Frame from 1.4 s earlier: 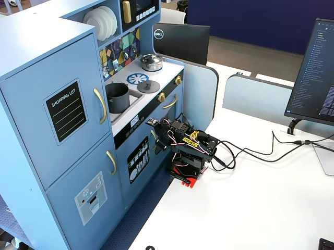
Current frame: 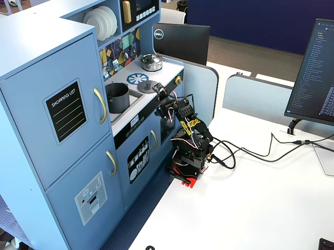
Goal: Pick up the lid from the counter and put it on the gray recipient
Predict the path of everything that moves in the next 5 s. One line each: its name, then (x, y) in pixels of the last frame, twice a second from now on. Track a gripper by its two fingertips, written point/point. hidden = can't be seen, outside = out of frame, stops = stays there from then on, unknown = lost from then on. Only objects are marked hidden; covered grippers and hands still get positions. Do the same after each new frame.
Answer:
gray round lid: (149, 86) (149, 86) (149, 86) (149, 86) (149, 86) (148, 86) (146, 78) (132, 77) (118, 84) (116, 88) (116, 89)
black robot gripper: (156, 116)/(155, 113) (152, 107)/(153, 104) (147, 98)/(151, 94) (143, 89)/(149, 85) (144, 87)/(149, 84) (145, 86)/(149, 83) (143, 77)/(147, 75) (129, 76)/(131, 73) (114, 82)/(117, 80) (111, 87)/(114, 84) (111, 88)/(113, 86)

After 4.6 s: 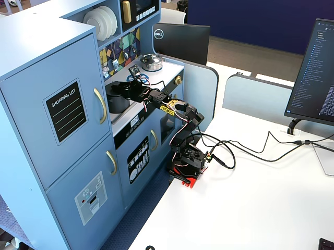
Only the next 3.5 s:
black robot gripper: (111, 87)/(114, 85) (111, 89)/(113, 86) (110, 88)/(113, 85) (108, 92)/(114, 85) (111, 92)/(123, 81) (135, 124)/(140, 116) (150, 149)/(149, 144) (156, 154)/(155, 152)

